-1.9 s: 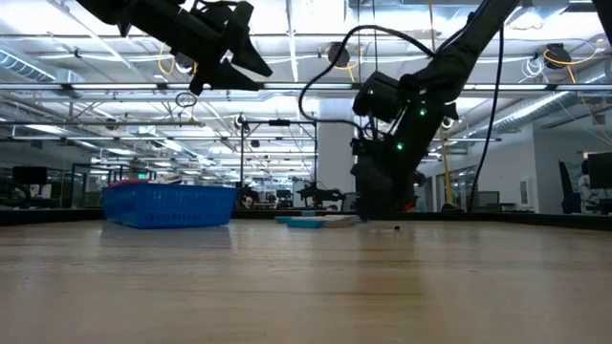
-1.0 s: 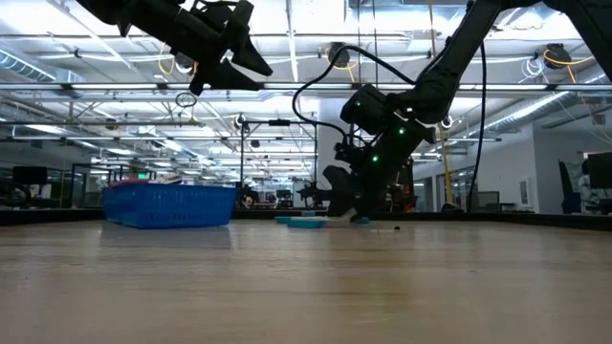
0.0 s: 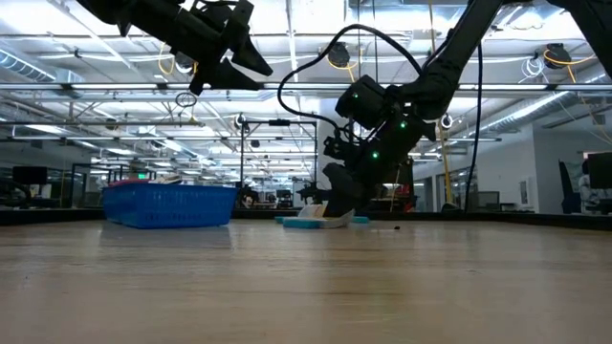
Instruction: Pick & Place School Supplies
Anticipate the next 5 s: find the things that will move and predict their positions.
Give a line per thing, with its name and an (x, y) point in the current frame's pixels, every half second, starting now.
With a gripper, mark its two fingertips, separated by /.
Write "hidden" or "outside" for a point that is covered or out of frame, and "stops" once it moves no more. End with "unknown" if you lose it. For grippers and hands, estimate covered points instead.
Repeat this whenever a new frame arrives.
yellow crayon box: (326, 214) (331, 194) (366, 161) (391, 129) (387, 108) (380, 107) (373, 105) (366, 103) (358, 101) (256, 101) (164, 150)
robot's left gripper: (261, 87)/(273, 74) (261, 87)/(273, 75) (261, 96)/(272, 83) (309, 116)/(316, 103) (343, 109)/(350, 94) (349, 98)/(356, 83) (348, 106)/(355, 91) (350, 104)/(352, 100) (346, 104)/(347, 102) (252, 96)/(254, 95) (162, 140)/(165, 140)
robot's right gripper: (324, 222)/(331, 221) (331, 194)/(333, 194) (367, 160)/(367, 160) (395, 130)/(395, 131) (392, 107)/(391, 109) (374, 109)/(373, 110) (370, 103)/(369, 105) (369, 103)/(368, 105) (375, 103)/(372, 111) (386, 97)/(381, 110) (385, 97)/(381, 109)

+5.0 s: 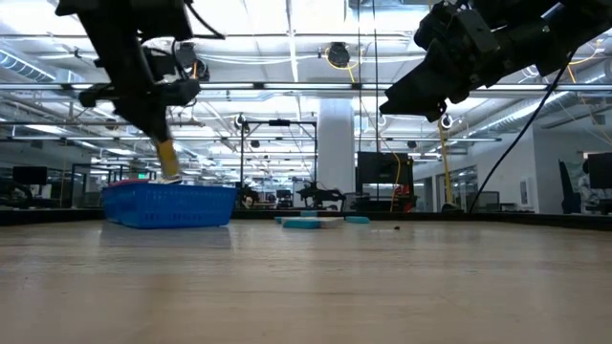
yellow crayon box: (164, 150) (144, 166) (140, 181) hidden hidden hidden hidden hidden hidden hidden hidden
teal eraser: (357, 220) (357, 220) (357, 220) (357, 220) (357, 220) (357, 220) (357, 220) (357, 220) (357, 220) (342, 166) (326, 111)
robot's left gripper: (162, 140)/(165, 140) (139, 152)/(142, 153) (132, 169)/(141, 172) (130, 170)/(160, 178) (199, 157)/(223, 157) (278, 75)/(291, 58) (274, 51)/(286, 33) (274, 57)/(286, 38) (273, 58)/(286, 38) (264, 81)/(279, 57) (295, 111)/(313, 80)
robot's right gripper: (385, 97)/(381, 109) (385, 97)/(381, 109) (385, 97)/(381, 109) (385, 96)/(381, 109) (382, 111)/(382, 120) (376, 188)/(382, 188) (364, 191)/(375, 192) (351, 223)/(363, 221) (358, 225)/(361, 224) (346, 174)/(347, 173) (328, 108)/(329, 106)

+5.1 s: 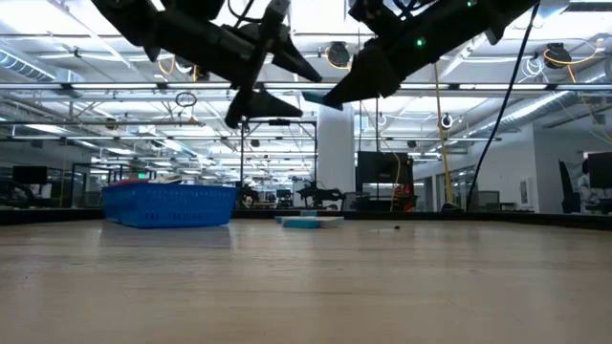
teal eraser: (322, 100) (322, 100) (322, 100) (323, 100) (298, 96) (256, 88) (196, 133) (175, 174) hidden hidden hidden
robot's left gripper: (302, 113)/(320, 82) (313, 117)/(329, 86) (321, 105)/(327, 89) (323, 101)/(327, 91) (321, 90)/(322, 86) (260, 83)/(262, 82) (198, 120)/(200, 119) (182, 169)/(184, 168) (180, 181)/(181, 180) stops
robot's right gripper: (326, 103)/(327, 101) (325, 101)/(326, 99) (326, 102)/(327, 101) (326, 103)/(327, 101) (325, 101)/(330, 100) (363, 99)/(368, 100) (383, 99)/(387, 102) stops

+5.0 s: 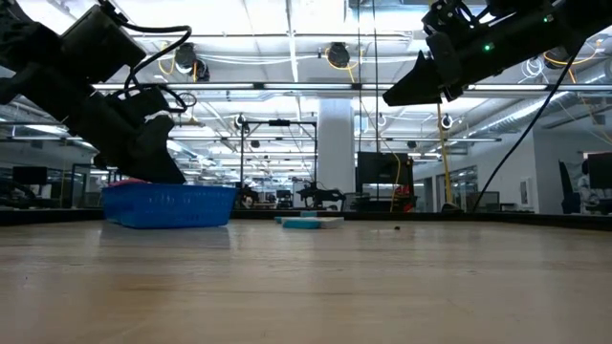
yellow crayon box: (314, 222) (314, 222) (314, 222) (313, 221) (312, 220) (312, 220) (318, 154) (313, 104) (311, 97) stops
robot's left gripper: (177, 184)/(185, 183) (219, 134)/(227, 129) (231, 113)/(239, 106) (231, 113)/(239, 106) (231, 114)/(239, 106) (231, 114)/(239, 106) (230, 118)/(240, 107) (252, 109)/(265, 83) (290, 109)/(303, 76) (300, 102)/(310, 63) (301, 100)/(309, 71)
robot's right gripper: (383, 99)/(388, 103) (366, 102)/(369, 108) (338, 174)/(344, 174) (322, 218)/(332, 213) (325, 233)/(334, 230) (329, 229)/(334, 226) (333, 162)/(337, 162) (331, 112)/(334, 111) (329, 106)/(332, 105) stops

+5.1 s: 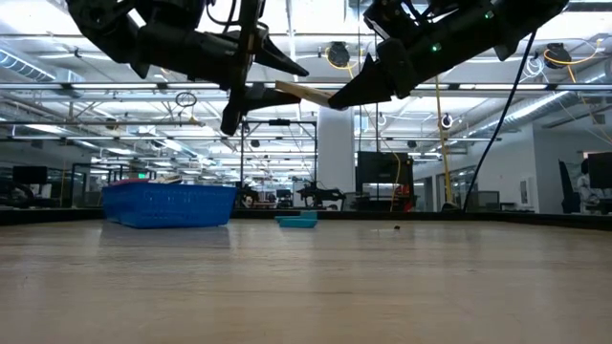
yellow crayon box: (311, 95) (287, 97) (264, 99) (217, 125) (170, 151) (159, 169) hidden hidden hidden hidden hidden
robot's left gripper: (301, 98)/(308, 75) (303, 91)/(305, 85) (263, 93)/(264, 91) (163, 126)/(165, 126) (161, 141)/(163, 142) (163, 154)/(165, 157) (160, 160)/(166, 165) (149, 171)/(163, 179) (173, 158)/(187, 162) (224, 87)/(236, 79) (229, 79)/(240, 67)
robot's right gripper: (329, 105)/(332, 105) (329, 105)/(332, 106) (351, 93)/(354, 97) (354, 100)/(357, 103) (354, 101)/(357, 104) (354, 101)/(357, 104) (354, 101)/(357, 104) (354, 101)/(357, 104) (355, 105)/(358, 108) (360, 123)/(364, 126) (329, 178)/(332, 180)

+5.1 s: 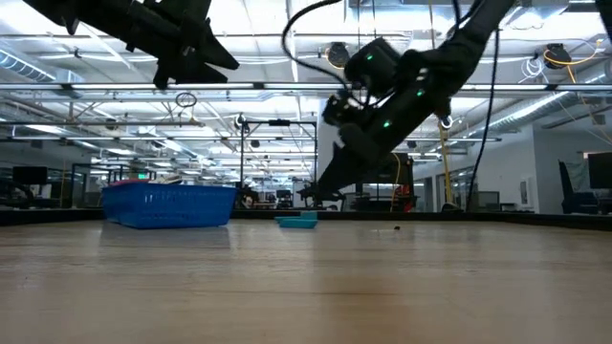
teal eraser: (297, 224) (295, 224) (295, 224) (304, 182) (308, 99) (302, 89) (302, 88) (290, 94) (247, 120) (204, 145) (173, 164)
robot's left gripper: (229, 79)/(240, 67) (228, 81)/(239, 69) (228, 82)/(239, 70) (233, 86)/(243, 69) (282, 88)/(289, 61) (290, 105)/(298, 78) (293, 98)/(297, 81) (296, 84)/(296, 81) (262, 84)/(263, 82) (180, 132)/(182, 131) (171, 165)/(173, 165)
robot's right gripper: (316, 191)/(320, 192) (299, 226)/(305, 224) (306, 231)/(309, 229) (308, 180)/(309, 178) (317, 102)/(319, 100) (310, 88)/(312, 85) (310, 88)/(312, 86) (310, 87)/(312, 85) (340, 109)/(342, 106) (350, 121)/(353, 119) (351, 124)/(353, 121)

